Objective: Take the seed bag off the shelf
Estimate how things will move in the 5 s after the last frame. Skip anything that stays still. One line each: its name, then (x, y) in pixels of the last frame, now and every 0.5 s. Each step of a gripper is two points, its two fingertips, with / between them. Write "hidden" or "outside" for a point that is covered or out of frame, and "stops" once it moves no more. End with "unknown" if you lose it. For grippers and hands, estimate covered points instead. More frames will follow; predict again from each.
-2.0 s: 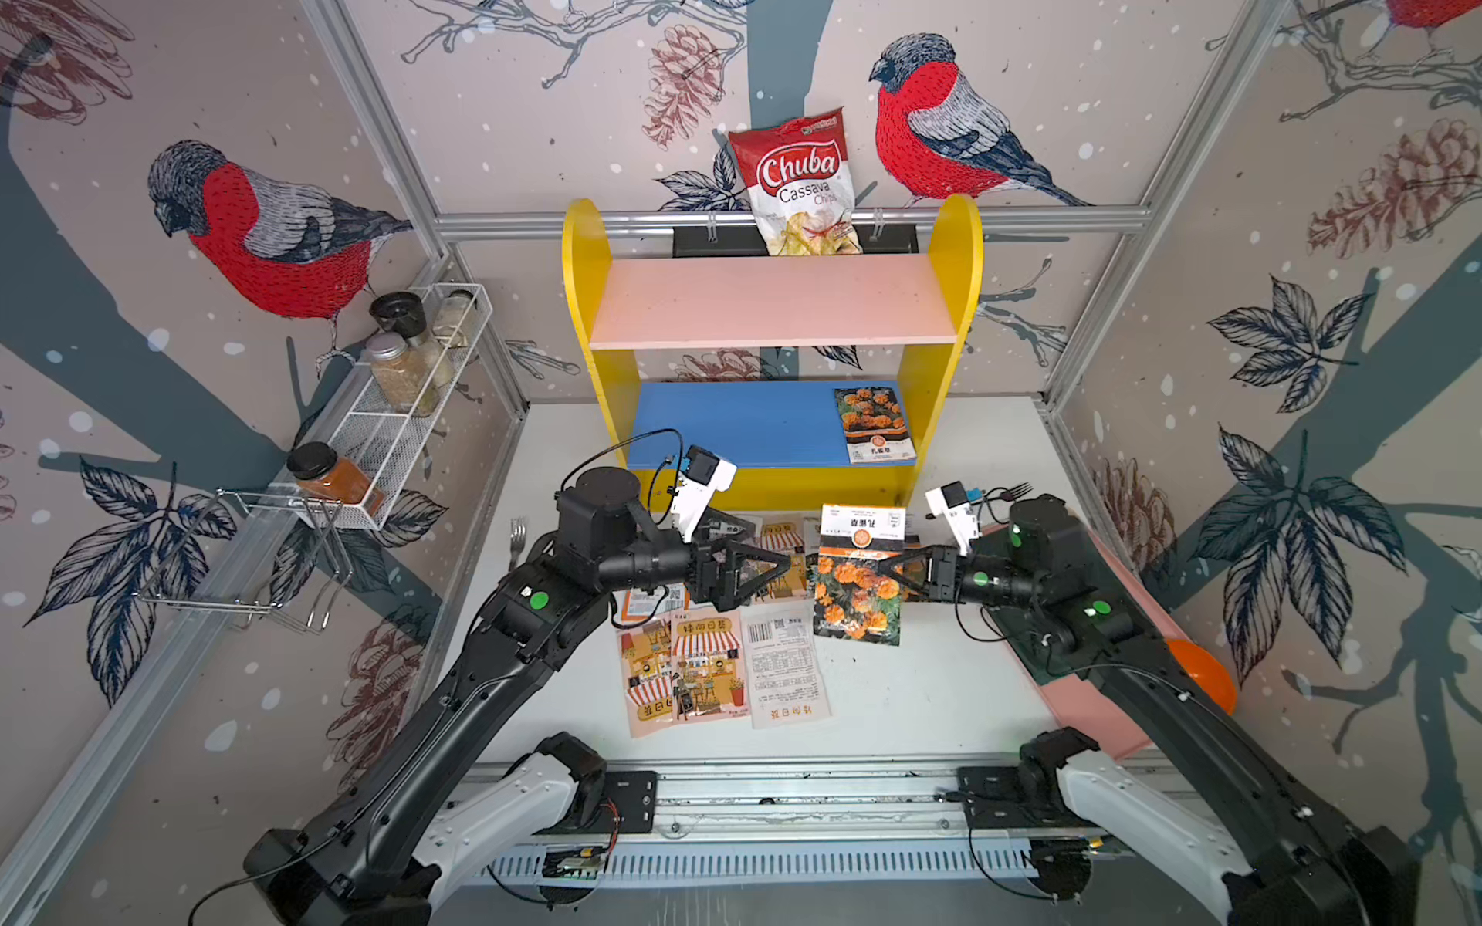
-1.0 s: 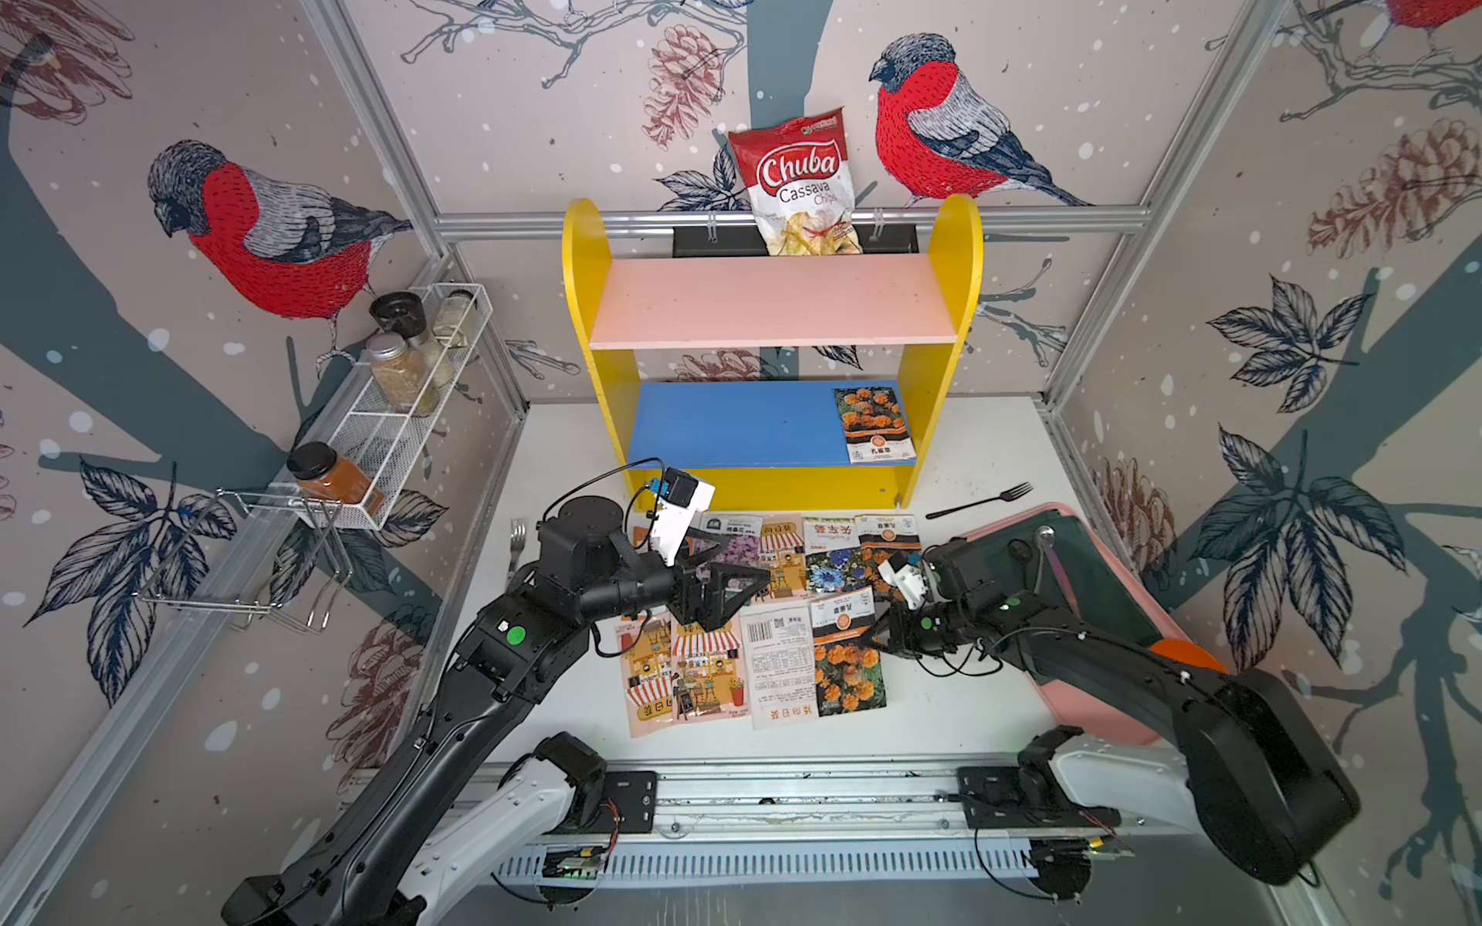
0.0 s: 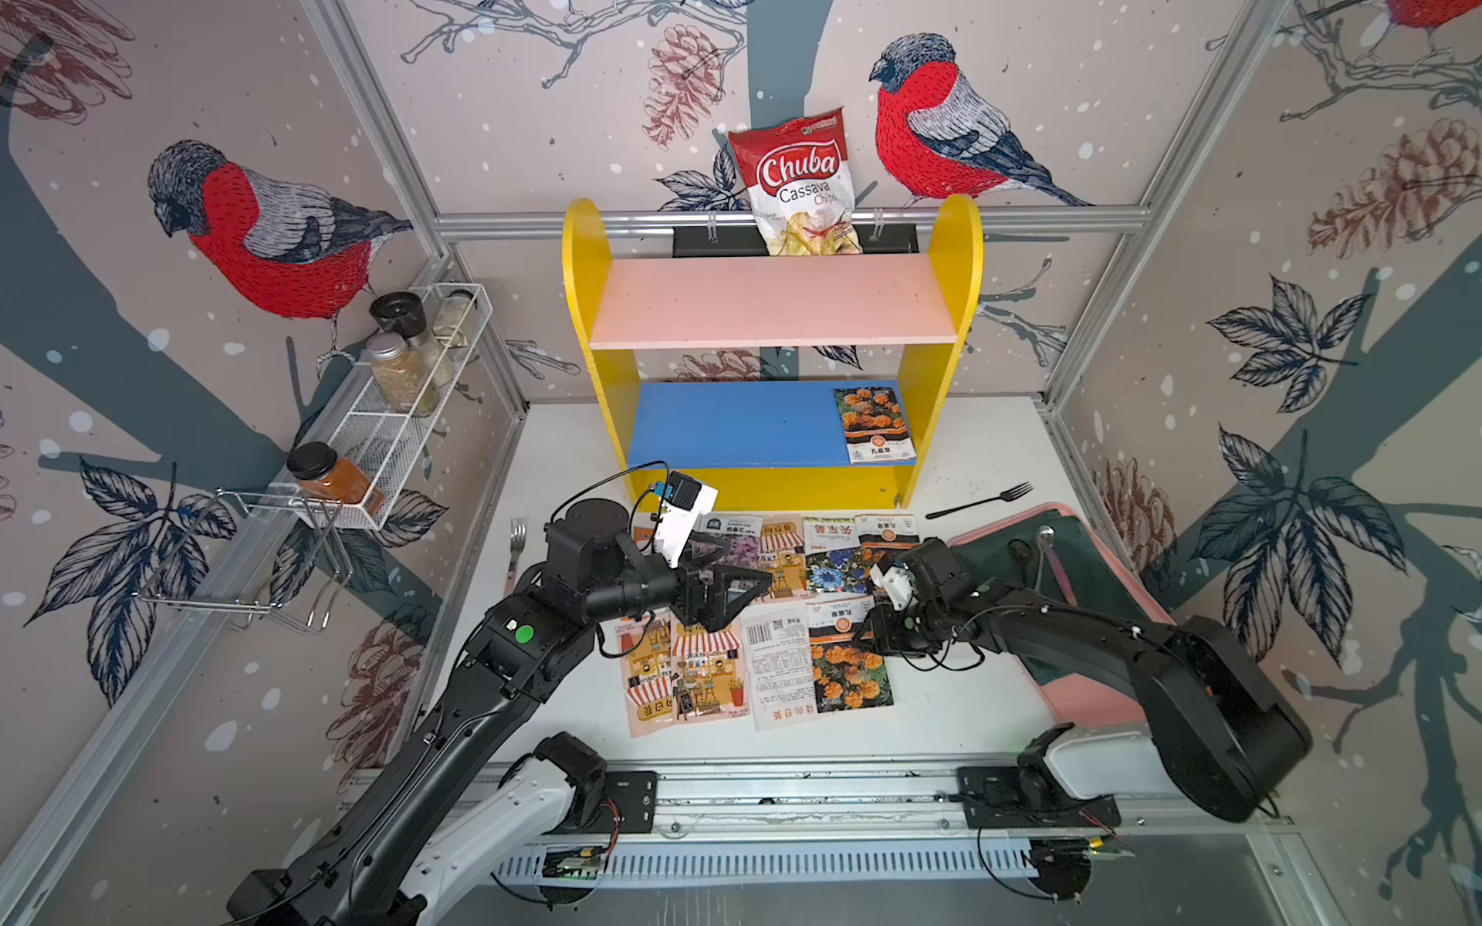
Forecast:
robot's left gripper: (731, 547)/(769, 578) (732, 547)/(770, 579) (743, 534)/(782, 556) (765, 505)/(804, 505) (809, 488)/(846, 472) (820, 479)/(863, 460) (778, 517)/(825, 519) (742, 540)/(790, 548) (736, 550)/(784, 557) stops
robot's right gripper: (853, 644)/(873, 645) (850, 641)/(882, 639) (830, 613)/(875, 609) (867, 551)/(904, 549) (906, 513)/(950, 515) (899, 512)/(949, 514) (857, 469)/(909, 469) (825, 443)/(878, 442) (831, 428)/(886, 428) (844, 419)/(898, 419) (834, 433)/(887, 430)

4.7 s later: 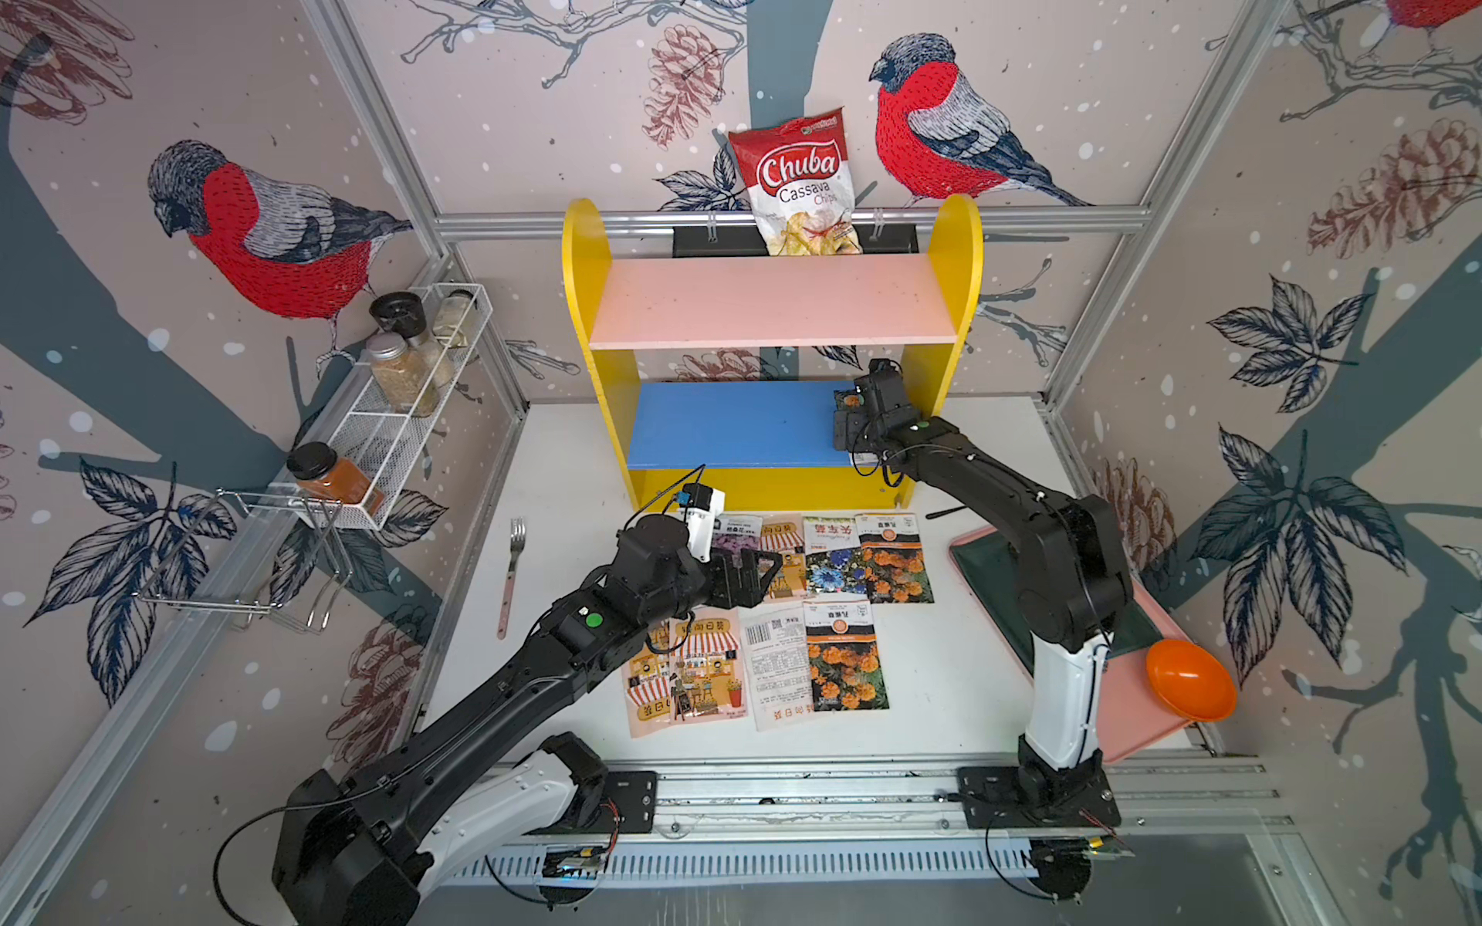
marigold seed bag with white bottom label: (873, 424) (856, 435) (843, 444) (837, 448) (836, 449) (836, 449) (836, 449) (834, 447) (831, 444) (838, 469) (857, 522)
robot's left gripper: (732, 554)/(780, 560) (730, 552)/(778, 557) (729, 551)/(777, 557) (728, 551)/(777, 556) (727, 542)/(776, 556) (700, 546)/(751, 565) stops
robot's right gripper: (842, 425)/(896, 424) (824, 443)/(878, 439) (798, 467)/(853, 460) (824, 441)/(882, 439) (866, 489)/(915, 498) (860, 498)/(883, 512) (854, 484)/(865, 494) (852, 481)/(856, 485) (852, 480)/(853, 481) (858, 496)/(859, 497) (887, 568)/(889, 568)

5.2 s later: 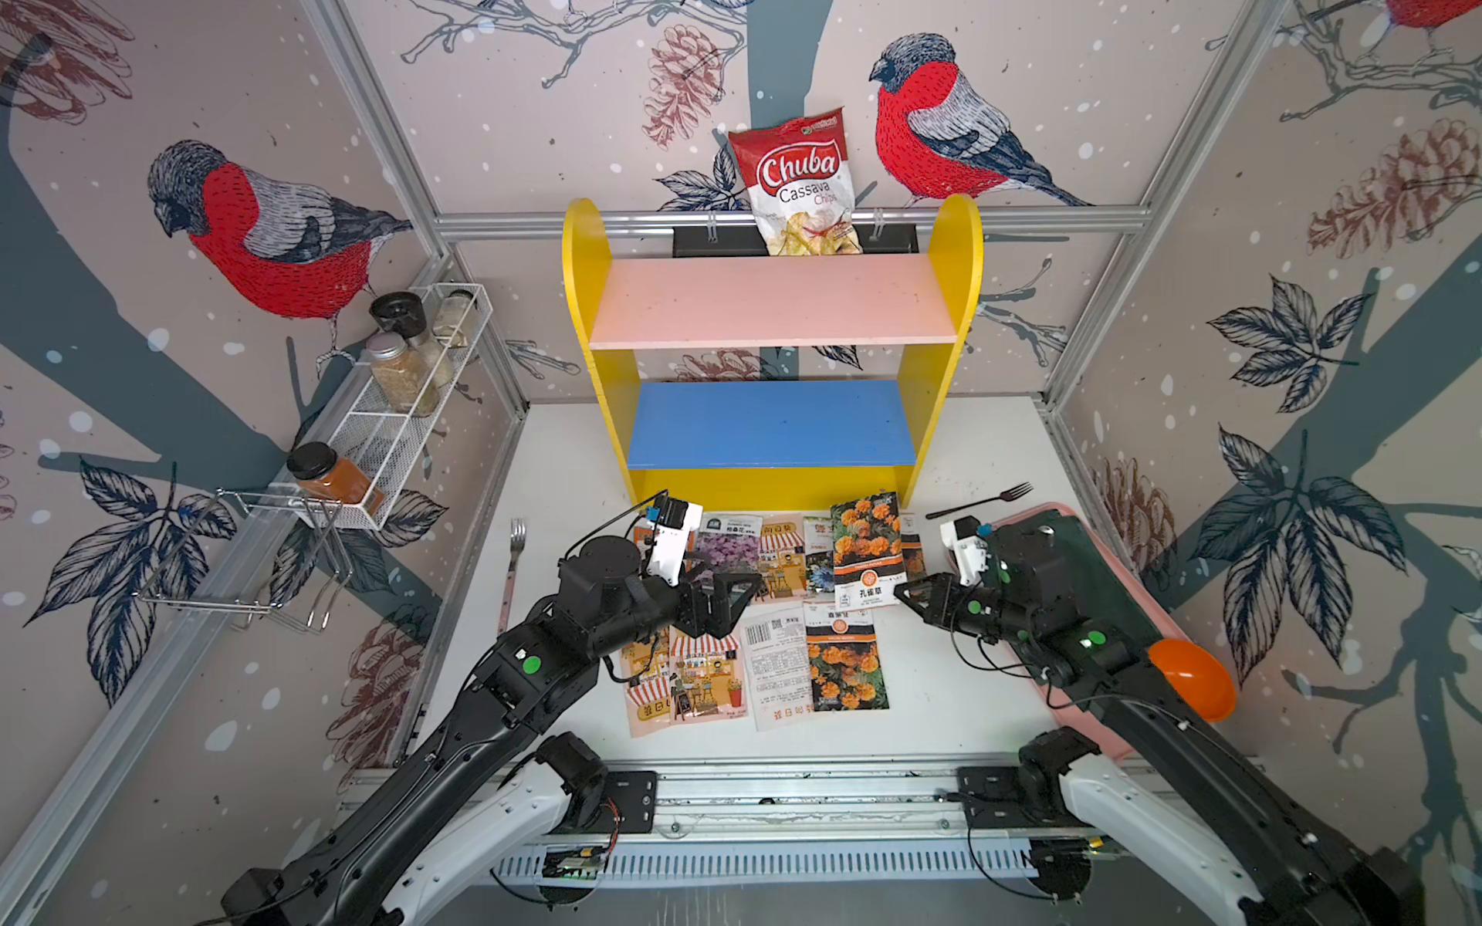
marigold seed bag with white bottom label: (868, 551) (866, 546) (852, 549) (839, 553) (846, 573) (859, 597) (905, 632) (938, 637) (924, 657) stops
robot's left gripper: (712, 559)/(760, 579) (763, 572)/(791, 577) (789, 563)/(807, 561) (808, 555)/(814, 555) (813, 549)/(814, 549) (819, 582)/(820, 582) (884, 626)/(885, 626) (917, 630)/(919, 630) (907, 649)/(909, 649) (898, 656)/(902, 654) (883, 658)/(918, 647)
robot's right gripper: (896, 590)/(898, 591) (899, 593)/(900, 594) (885, 597)/(886, 597) (876, 600)/(877, 600) (874, 596)/(880, 596) (889, 566)/(920, 565) (927, 603)/(965, 591) (933, 614)/(974, 601) stops

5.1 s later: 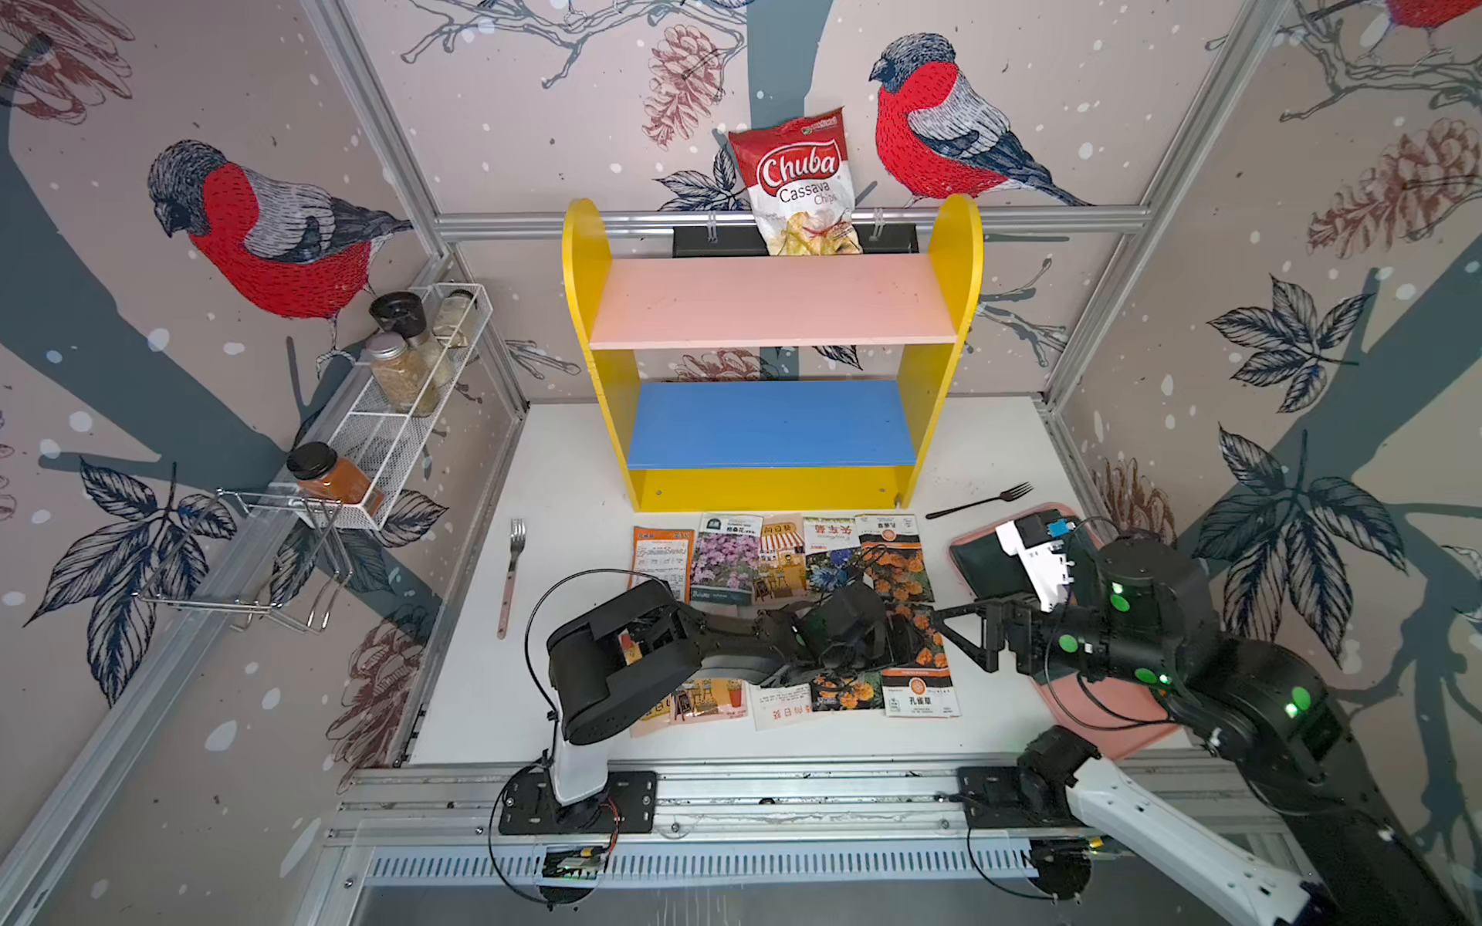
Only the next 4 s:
robot's left gripper: (881, 655)/(924, 644) (867, 643)/(921, 639) (829, 605)/(884, 604) (720, 557)/(777, 556) (609, 544)/(673, 533) (553, 553)/(615, 527) (549, 551)/(608, 532) (539, 557)/(597, 539) (564, 533)/(621, 524)
robot's right gripper: (931, 617)/(973, 605) (932, 615)/(974, 603) (932, 608)/(973, 593) (914, 570)/(960, 556) (914, 538)/(970, 535) (968, 522)/(1026, 536) (997, 515)/(1056, 532) (980, 520)/(1038, 531) (979, 512)/(1037, 521)

